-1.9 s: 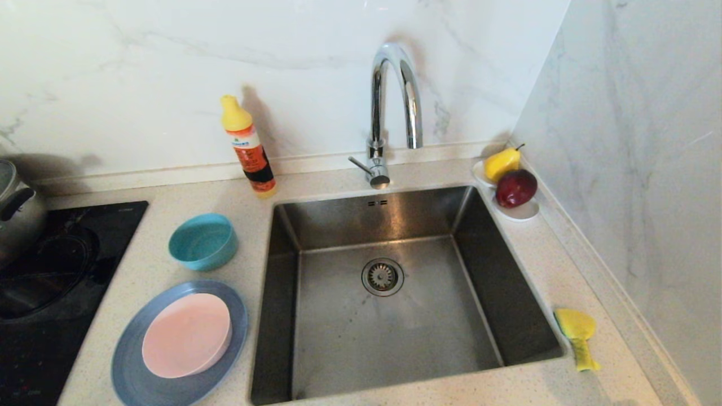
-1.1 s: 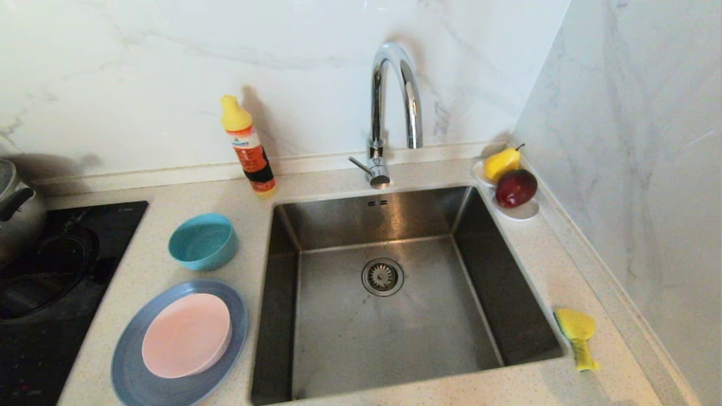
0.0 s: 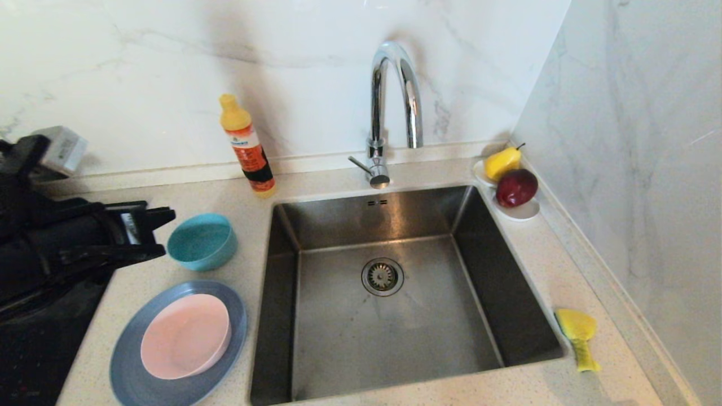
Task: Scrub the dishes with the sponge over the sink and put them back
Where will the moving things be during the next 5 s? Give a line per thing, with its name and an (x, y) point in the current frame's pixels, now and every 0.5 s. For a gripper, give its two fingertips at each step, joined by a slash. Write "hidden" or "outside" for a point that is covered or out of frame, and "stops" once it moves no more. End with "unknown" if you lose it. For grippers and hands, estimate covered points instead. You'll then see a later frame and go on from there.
robot's left gripper: (168, 213)/(171, 213) (186, 212)/(224, 210) (189, 201)/(238, 196) (206, 196)/(256, 190) (220, 189)/(268, 183) (226, 175)/(273, 169) (231, 169)/(277, 163) (235, 163)/(280, 158) (239, 160)/(283, 154) (242, 158)/(285, 152) (252, 156)/(274, 153)

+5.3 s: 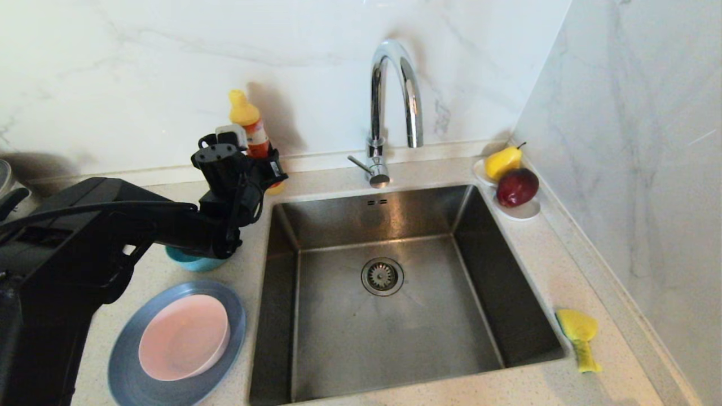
yellow and orange dish soap bottle: (257, 142) (241, 98) (226, 53) (266, 24) (335, 14) (425, 32) (523, 71) (615, 111) (612, 163) (608, 215) (596, 262)
robot's left gripper: (251, 154)/(271, 151) (217, 110)/(242, 105) (208, 56)/(243, 51) outside outside outside (490, 16)/(560, 28) (539, 100)/(593, 125) (558, 157)/(599, 186) (563, 213)/(593, 245) (545, 247)/(566, 278)

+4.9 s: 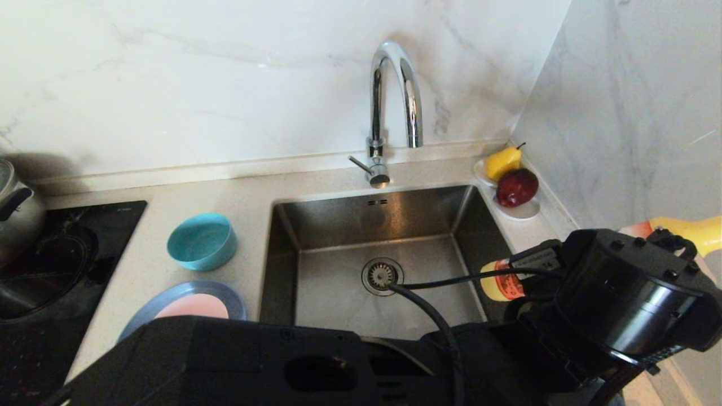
yellow and orange dish soap bottle: (600, 259) (565, 278) (559, 287) (546, 297) (531, 304) (517, 309) (511, 311) (510, 312) (511, 312) (512, 312) (536, 284)
robot's left gripper: (548, 243)/(570, 274) (520, 260)/(533, 288) (519, 267)/(527, 293) (518, 275)/(520, 301) (505, 280)/(503, 305) (493, 287)/(490, 311) stops

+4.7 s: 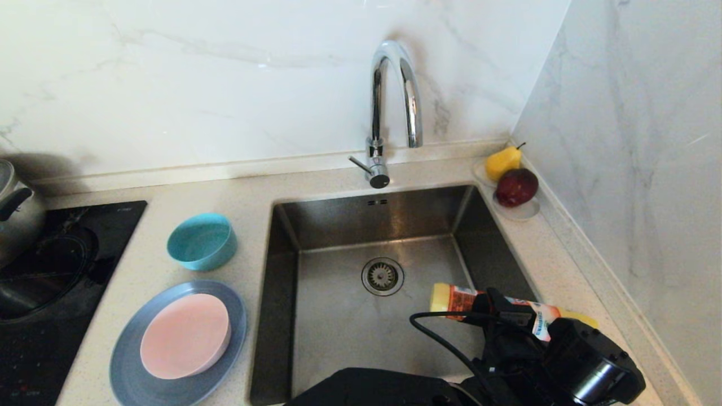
yellow and orange dish soap bottle: (512, 312) (547, 270) (582, 228) (591, 171) (495, 54) (333, 5) (184, 24) (150, 81) (186, 129) (209, 140) (217, 143)
robot's left gripper: (490, 290)/(485, 313) (491, 286)/(488, 309) (517, 251)/(528, 276) (565, 163)/(599, 190) outside outside outside (143, 115)/(177, 108) (178, 152)/(206, 145) (201, 164)/(225, 157) (213, 165)/(235, 157)

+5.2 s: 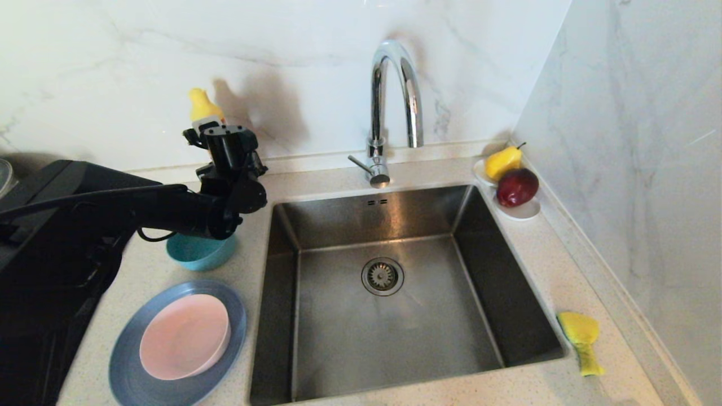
robot's left gripper: (213, 164)/(235, 156) (214, 166)/(235, 157) (214, 168)/(234, 159) (210, 173)/(239, 160) (197, 163)/(238, 144) (146, 131)/(202, 105) (101, 85)/(130, 72) (150, 65)/(151, 65) (264, 99)/(264, 99) (315, 121)/(316, 120) (343, 137)/(344, 137)

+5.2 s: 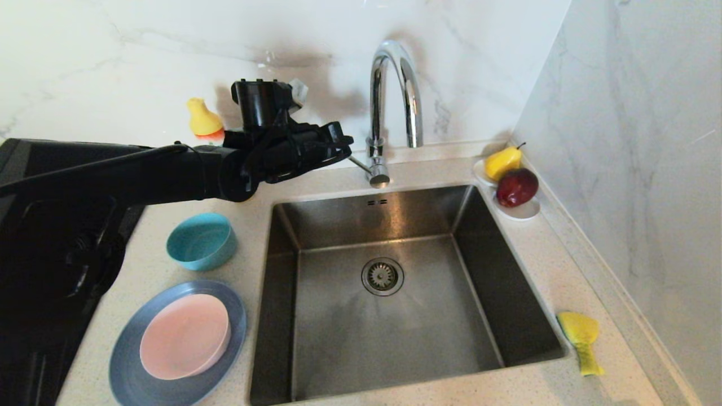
robot's left gripper: (347, 139)/(348, 139) (353, 149)/(353, 149) (354, 153)/(354, 153) (354, 164)/(354, 164) (352, 167)/(352, 167) (313, 109)/(313, 109) (157, 21)/(158, 21) outside outside outside outside

